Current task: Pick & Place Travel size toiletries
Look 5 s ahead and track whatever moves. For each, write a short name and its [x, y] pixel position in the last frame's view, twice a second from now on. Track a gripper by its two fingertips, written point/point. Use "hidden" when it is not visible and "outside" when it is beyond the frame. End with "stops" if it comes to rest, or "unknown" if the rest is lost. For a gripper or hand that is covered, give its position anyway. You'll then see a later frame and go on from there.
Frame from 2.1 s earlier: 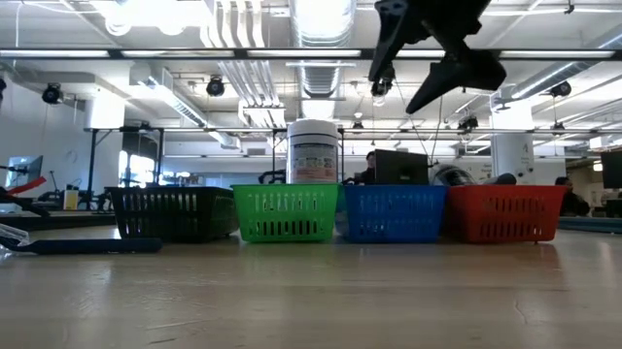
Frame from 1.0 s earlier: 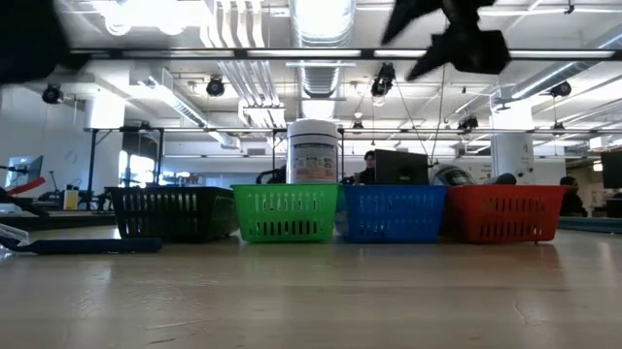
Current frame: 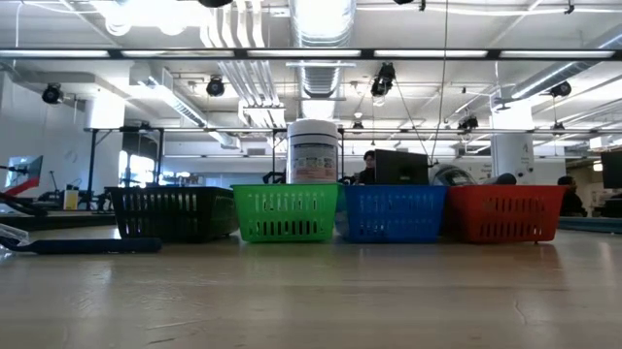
robot's left gripper: outside outside outside outside [225, 96]/[241, 69] [150, 155]/[128, 132] [99, 223]/[49, 210] [89, 266]/[54, 275] [99, 289]/[99, 289] [235, 65]/[235, 65] outside
robot's right gripper: outside outside outside outside [354, 115]/[358, 119] [365, 183]/[371, 187] [360, 161]/[382, 174] [364, 117]/[387, 135] [391, 91]/[408, 106] [405, 20]/[415, 41] outside/[356, 1]

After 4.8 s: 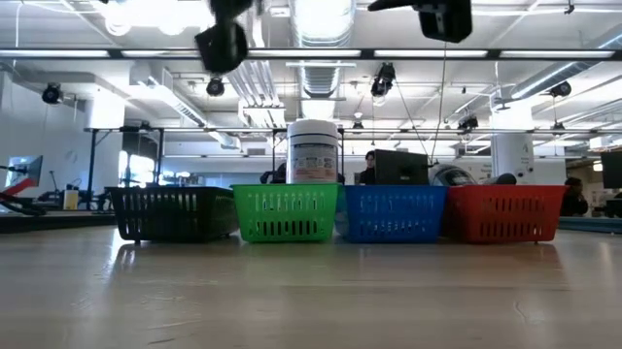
robot's left gripper: outside outside outside [325, 9]/outside [273, 113]/[289, 80] [242, 125]/[253, 99] [226, 110]/[231, 85] [190, 39]/outside outside [183, 40]/outside [163, 78]/[149, 44]
robot's right gripper: outside/[372, 8] outside outside [327, 7]/[329, 12] [370, 122]/[373, 125] [373, 188]/[380, 192] [348, 155]/[369, 169] outside/[361, 20] outside outside outside/[526, 1]

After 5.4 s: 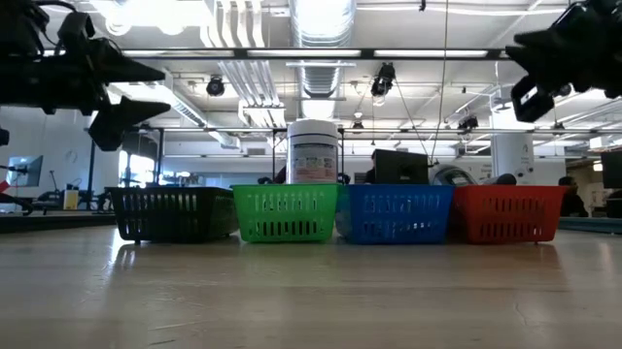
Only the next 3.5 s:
robot's right gripper: [514, 39]/[506, 49] [512, 74]/[505, 83] [516, 62]/[503, 76] [504, 69]/[491, 86] [501, 75]/[485, 89] [501, 77]/[484, 95] [499, 79]/[485, 93] [497, 81]/[487, 91]

